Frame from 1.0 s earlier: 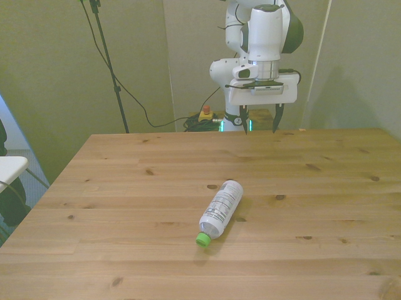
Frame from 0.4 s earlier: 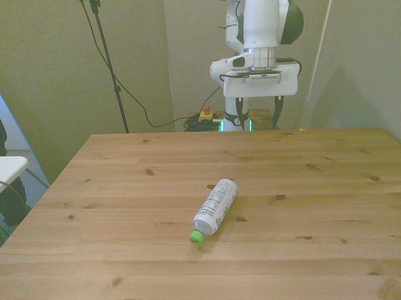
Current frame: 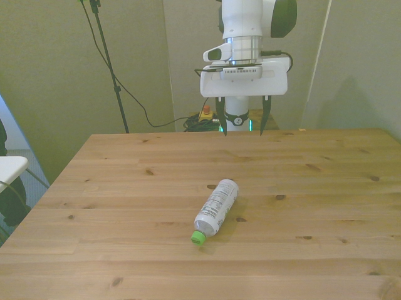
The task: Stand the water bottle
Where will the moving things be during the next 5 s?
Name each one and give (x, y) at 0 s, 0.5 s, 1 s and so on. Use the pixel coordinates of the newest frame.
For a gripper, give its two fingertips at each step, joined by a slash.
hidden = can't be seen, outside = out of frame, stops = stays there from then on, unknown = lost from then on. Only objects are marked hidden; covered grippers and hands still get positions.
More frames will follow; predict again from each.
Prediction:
white-labelled water bottle with green cap: (216, 210) (216, 210) (216, 210) (216, 210) (216, 210) (215, 210) (213, 210) (220, 208) (258, 194) (285, 173) (281, 176)
robot gripper: (226, 136)/(261, 136) (197, 181)/(236, 186) (184, 214)/(221, 224) (179, 229)/(215, 241) (181, 233)/(213, 245) (183, 237)/(211, 248) (187, 239)/(204, 246) (197, 235)/(213, 241) (240, 206)/(260, 210) (274, 167)/(295, 172) (271, 163)/(291, 170)

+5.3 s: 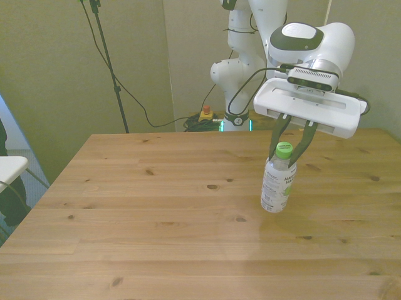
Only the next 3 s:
white-labelled water bottle with green cap: (279, 179) (284, 201) (281, 208) (278, 210) (276, 206) stops
robot gripper: (269, 161)/(288, 168) (274, 182)/(294, 191) (271, 190)/(291, 199) (267, 192)/(288, 202) (261, 186)/(292, 200) (256, 162)/(297, 178) (255, 145)/(293, 156)

